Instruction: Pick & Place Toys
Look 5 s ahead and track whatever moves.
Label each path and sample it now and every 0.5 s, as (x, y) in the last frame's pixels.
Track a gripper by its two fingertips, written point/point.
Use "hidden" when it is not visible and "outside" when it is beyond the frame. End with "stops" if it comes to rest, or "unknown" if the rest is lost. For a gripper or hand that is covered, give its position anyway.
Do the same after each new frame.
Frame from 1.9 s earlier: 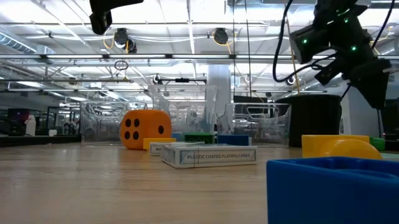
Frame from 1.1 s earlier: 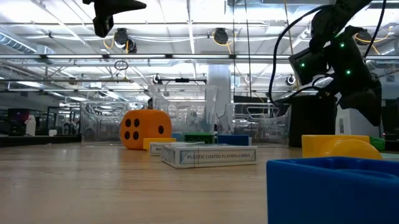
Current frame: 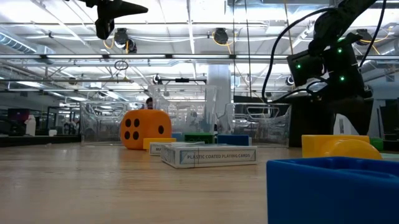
green toy block: (371, 144) hidden hidden hidden hidden hidden hidden hidden hidden (314, 123) (271, 43)
robot's left gripper: (149, 9)/outside (148, 12)/outside (148, 11)/outside (148, 12)/outside (149, 11)/outside (149, 11)/outside (149, 12)/outside (148, 12)/outside (148, 12)/(149, 0) (149, 12)/outside (167, 1)/outside
robot's right gripper: (368, 133)/(369, 130) (362, 133)/(365, 133) (306, 95)/(312, 100) (329, 91)/(335, 94) (339, 93)/(340, 94) (344, 102)/(359, 107) (351, 130)/(380, 138) (337, 141)/(367, 151) (346, 147)/(367, 153) (305, 116)/(319, 128) (269, 29)/(271, 48)

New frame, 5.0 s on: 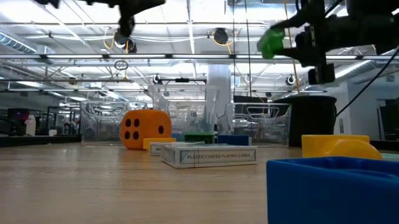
green toy block: (271, 43) (261, 6) (259, 1) hidden hidden hidden hidden hidden hidden (193, 58) (193, 88)
robot's left gripper: (167, 1)/outside outside outside outside outside outside outside outside outside (193, 50)/(195, 44) (188, 91)/(192, 88)
robot's right gripper: (269, 29)/(271, 48) outside/(266, 6) outside outside outside outside outside outside outside outside/(240, 17) (240, 20)/(239, 42)

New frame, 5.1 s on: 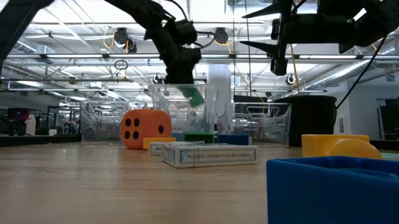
green toy block: (193, 96) (201, 119) (194, 125) (188, 131) (181, 137) stops
robot's left gripper: (192, 96)/(195, 93) (195, 111)/(197, 110) (190, 120)/(192, 119) (189, 115)/(194, 112) (192, 79)/(197, 75) outside outside outside outside outside outside
robot's right gripper: (240, 20)/(239, 42) (241, 19)/(239, 40) (241, 18)/(240, 40) (241, 18)/(240, 40) (240, 21)/(239, 42) (240, 18)/(239, 39) (240, 16)/(240, 38) outside outside outside/(355, 38) outside

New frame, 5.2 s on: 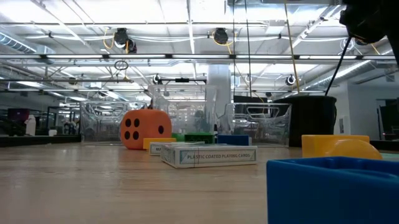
robot's right gripper: outside outside outside outside (398, 121)/outside outside/(264, 3) outside outside outside outside outside

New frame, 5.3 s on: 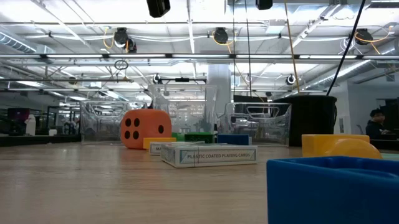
red toy block: hidden hidden hidden hidden (226, 131) (279, 143) (293, 146) (294, 146) (294, 146) (284, 117) (271, 81)
robot's left gripper: outside outside outside outside (199, 35)/(200, 30) (195, 39)/(196, 36) (205, 8)/(205, 3) outside outside stops
robot's right gripper: outside outside outside outside outside outside/(261, 17) (315, 40)/(295, 55) (317, 114)/(287, 112) (294, 130)/(272, 128) (294, 139)/(279, 138) (290, 137)/(285, 137)

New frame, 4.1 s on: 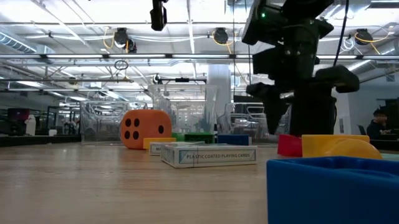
red toy block: (294, 146) (281, 110) (269, 73) (256, 37) hidden hidden hidden hidden hidden hidden hidden
robot's right gripper: (296, 135)/(274, 133) (294, 139)/(281, 138) (288, 133)/(283, 133) (256, 30)/(253, 34) outside outside outside outside outside outside outside

